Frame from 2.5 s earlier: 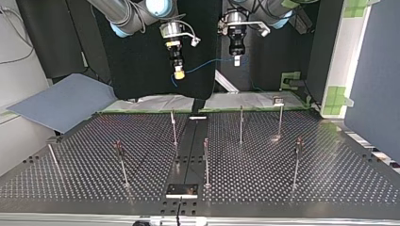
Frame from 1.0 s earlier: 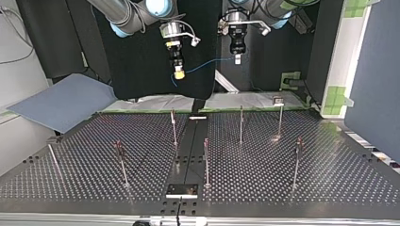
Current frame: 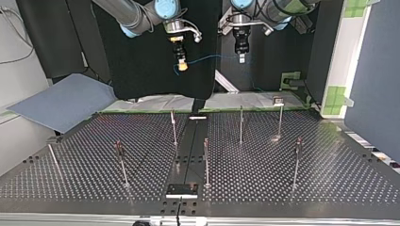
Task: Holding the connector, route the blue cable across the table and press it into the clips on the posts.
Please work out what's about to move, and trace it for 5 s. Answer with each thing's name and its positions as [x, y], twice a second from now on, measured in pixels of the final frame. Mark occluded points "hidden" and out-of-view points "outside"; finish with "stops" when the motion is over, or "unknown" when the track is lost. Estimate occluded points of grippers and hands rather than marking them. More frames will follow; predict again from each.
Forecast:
blue cable with connector: [233, 57] [235, 61] [238, 66] [245, 72] [253, 77] [262, 77] [270, 82] [279, 97] [287, 109] [295, 119] [298, 130]
robot's left gripper: [241, 61] [240, 63] [247, 72] [261, 81] [276, 85] [280, 82] [289, 86] [297, 103] [316, 117] [325, 128] [323, 143]
robot's right gripper: [183, 66] [183, 60] [191, 72] [198, 87] [206, 96] [218, 99] [228, 108] [237, 115] [243, 121] [250, 128] [254, 136]

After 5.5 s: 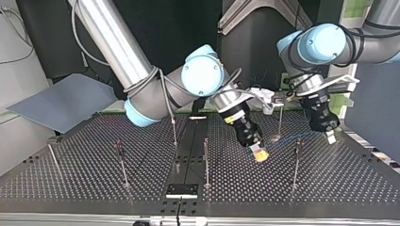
blue cable with connector: [302, 134] [299, 128] [298, 130] [296, 139] [296, 139] [292, 145] [291, 145] [290, 145] [288, 142] stops
robot's left gripper: [332, 141] [324, 134] [323, 139] [325, 151] [327, 165] [325, 171] [332, 170] [329, 160] [328, 144] [314, 127] [312, 126]
robot's right gripper: [260, 150] [262, 148] [255, 143] [251, 148] [248, 151] [242, 155] [238, 158] [237, 157] [240, 156] [237, 156] [236, 156]

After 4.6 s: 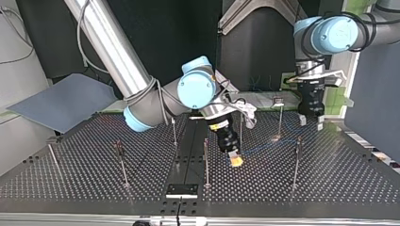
blue cable with connector: [286, 140] [286, 140] [285, 140] [285, 140] [284, 142] [285, 145] [284, 147] [283, 142] [281, 127] [277, 118] [272, 115]
robot's left gripper: [313, 126] [312, 127] [294, 127] [289, 141] [282, 155] [285, 162] [283, 161] [280, 147] [281, 131] [270, 112] [265, 113]
robot's right gripper: [237, 156] [236, 156] [235, 156] [235, 156] [235, 156] [235, 155] [235, 155] [237, 150] [235, 141] [231, 133] [229, 121]

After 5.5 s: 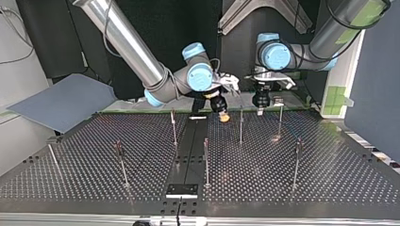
blue cable with connector: [270, 113] [269, 112] [270, 113] [273, 114] [275, 116] [276, 117] [276, 113] [273, 108] [271, 110] [267, 114] [264, 119]
robot's left gripper: [259, 114] [256, 112] [255, 118] [256, 122] [257, 130] [260, 129] [261, 118] [256, 104] [254, 103] [239, 104] [231, 110]
robot's right gripper: [224, 113] [222, 109] [216, 113] [209, 119] [204, 123] [203, 123] [203, 123] [207, 121] [207, 121] stops

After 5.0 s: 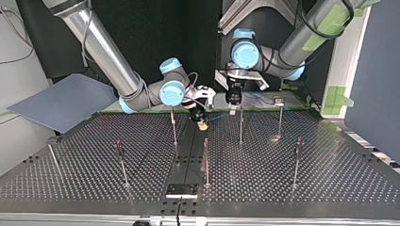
blue cable with connector: [264, 119] [261, 122] [260, 124] [261, 124] [260, 123] [257, 123] [255, 125] [253, 129] [250, 132] stops
robot's left gripper: [231, 110] [226, 119] [224, 121] [229, 122] [228, 120] [226, 118] [225, 120] [229, 126] [232, 132] [230, 144] [228, 143]
robot's right gripper: [204, 123] [204, 123] [203, 123] [202, 124] [202, 123] [198, 126] [192, 120] [187, 125] [179, 132] [171, 139] [173, 138]

